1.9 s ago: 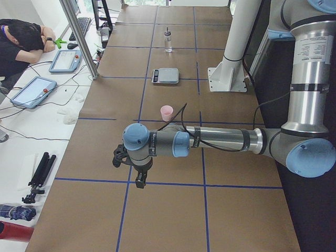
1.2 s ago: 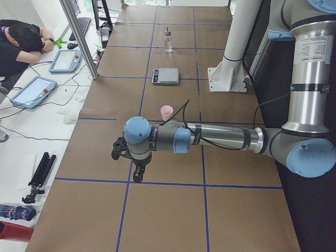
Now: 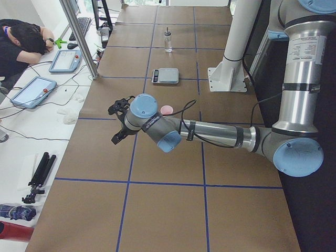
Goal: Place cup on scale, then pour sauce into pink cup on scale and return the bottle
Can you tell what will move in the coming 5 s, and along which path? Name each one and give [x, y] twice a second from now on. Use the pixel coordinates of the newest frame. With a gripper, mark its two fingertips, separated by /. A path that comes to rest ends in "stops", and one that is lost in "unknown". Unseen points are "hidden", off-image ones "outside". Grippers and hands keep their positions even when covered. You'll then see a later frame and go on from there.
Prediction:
pink cup: [167, 113] [167, 113] [167, 113] [167, 113] [167, 110] [167, 106] [167, 102] [168, 82] [168, 69] stops
robot's left gripper: [118, 141]/[132, 130] [127, 121]/[138, 109] [145, 120]/[151, 107] [158, 120]/[159, 112] [162, 118]/[163, 112] [166, 117]/[167, 112] [167, 111]/[167, 111] [167, 81]/[167, 81] [169, 67]/[169, 67] [169, 69]/[169, 69] [168, 70]/[168, 69]

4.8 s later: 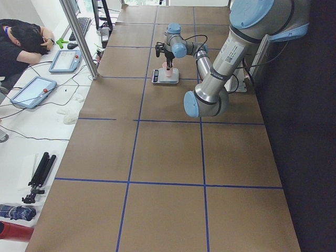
robot's left gripper: [168, 70]/[168, 69] [167, 71]/[167, 66] [160, 72]/[162, 63] [141, 90]/[148, 82] [122, 127]/[130, 115] [127, 165]/[136, 149] [135, 170]/[143, 153] [138, 173]/[145, 155] stops
robot's right gripper: [161, 6]/[159, 1] [161, 6]/[159, 1] [160, 5]/[158, 1] [162, 7]/[161, 4] [166, 15]/[166, 12] [172, 23]/[172, 20] [178, 35]/[178, 29] [176, 43]/[176, 37] [173, 46]/[173, 41] [171, 46]/[171, 41] [170, 45]/[170, 39]

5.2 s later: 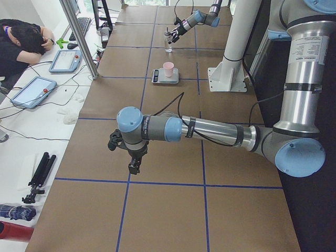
clear glass sauce bottle: [168, 41] [168, 41] [168, 41] [167, 41] [165, 39] [163, 38] [159, 38] [159, 40] [160, 42] [160, 44] [160, 46]
robot's left gripper: [138, 171]/[145, 154] [137, 169]/[145, 152] [137, 169]/[145, 152] [137, 170]/[145, 152] [139, 171]/[146, 153] [146, 181]/[151, 162] [148, 185]/[152, 165] [149, 186]/[153, 165] [152, 187]/[155, 167] stops
robot's right gripper: [169, 45]/[169, 39] [168, 44]/[168, 38] [167, 44]/[167, 38] [166, 44]/[166, 39] [164, 42]/[164, 37] [162, 41]/[162, 36] [158, 41]/[157, 36] [154, 44]/[153, 37] [159, 49]/[157, 40] [160, 50]/[159, 42] [159, 53]/[158, 45]

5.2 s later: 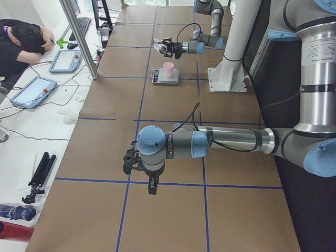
robot's right gripper: [159, 53]/[158, 45] [158, 52]/[157, 45] [158, 51]/[158, 44] [158, 50]/[158, 44] [158, 50]/[158, 44] [158, 50]/[158, 44] [158, 50]/[158, 43] [159, 50]/[158, 43] [160, 51]/[159, 43] [161, 52]/[160, 44] [164, 46]/[162, 39]

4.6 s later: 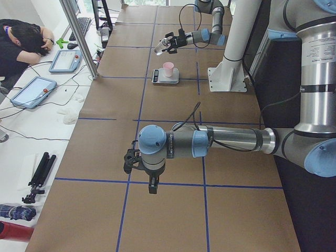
clear glass sauce bottle: [162, 46] [165, 43] [165, 42] [164, 41] [166, 41] stops
robot's right gripper: [162, 52]/[160, 43] [164, 46]/[162, 39] [165, 47]/[164, 41] [163, 44]/[163, 40] [165, 44]/[165, 39] [166, 43]/[166, 39] [166, 44]/[166, 40] [166, 44]/[166, 40] [166, 45]/[166, 40] [167, 45]/[167, 39] [171, 47]/[171, 41]

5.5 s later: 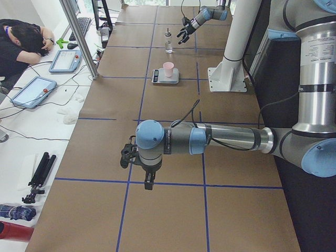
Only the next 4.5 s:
robot's left gripper: [150, 185]/[154, 165] [150, 185]/[154, 165] [150, 184]/[154, 164] [150, 185]/[154, 165] [151, 186]/[155, 166] [152, 187]/[156, 167] [152, 187]/[156, 167] [153, 189]/[156, 169] stops
robot's right gripper: [179, 45]/[177, 39] [178, 39]/[177, 33] [173, 29]/[170, 23] [171, 11]/[169, 6] [173, 0]/outside [176, 1]/outside [177, 3]/outside stops

